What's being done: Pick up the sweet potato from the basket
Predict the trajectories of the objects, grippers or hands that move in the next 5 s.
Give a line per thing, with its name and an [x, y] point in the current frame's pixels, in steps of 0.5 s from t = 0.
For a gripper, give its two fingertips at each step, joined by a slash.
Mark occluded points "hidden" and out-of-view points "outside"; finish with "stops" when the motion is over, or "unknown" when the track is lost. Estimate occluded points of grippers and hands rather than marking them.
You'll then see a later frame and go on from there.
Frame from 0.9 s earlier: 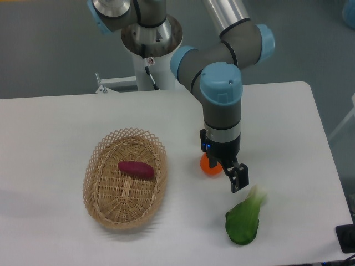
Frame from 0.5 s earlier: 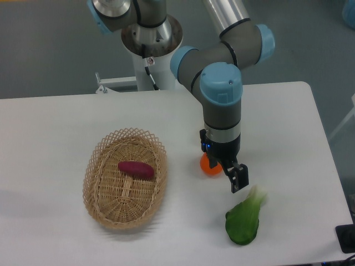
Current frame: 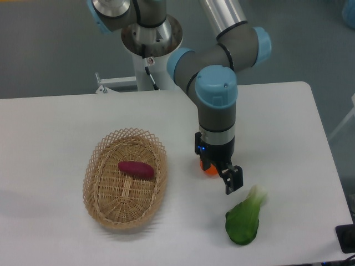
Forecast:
purple sweet potato: [136, 170] [136, 170] [136, 170] [136, 170] [136, 170] [136, 170] [136, 170] [136, 175] [155, 180] [174, 186] [220, 185]
gripper: [229, 191]/[208, 169] [213, 195]/[188, 176] [167, 192]/[151, 168] [151, 183]/[143, 157] [140, 178]/[133, 152] [140, 181]/[133, 155] [140, 184]/[134, 160] [144, 181]/[140, 166] [145, 181]/[141, 168] [168, 187]/[163, 174] [242, 189]/[231, 178]

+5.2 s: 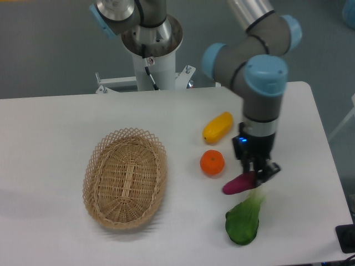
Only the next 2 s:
purple sweet potato: [240, 184] [262, 178] [261, 186] [260, 193] [260, 199]
gripper: [259, 185]/[248, 174] [281, 180]/[269, 169] [280, 181]/[268, 170] [280, 193]/[269, 182] [279, 201]/[268, 189]

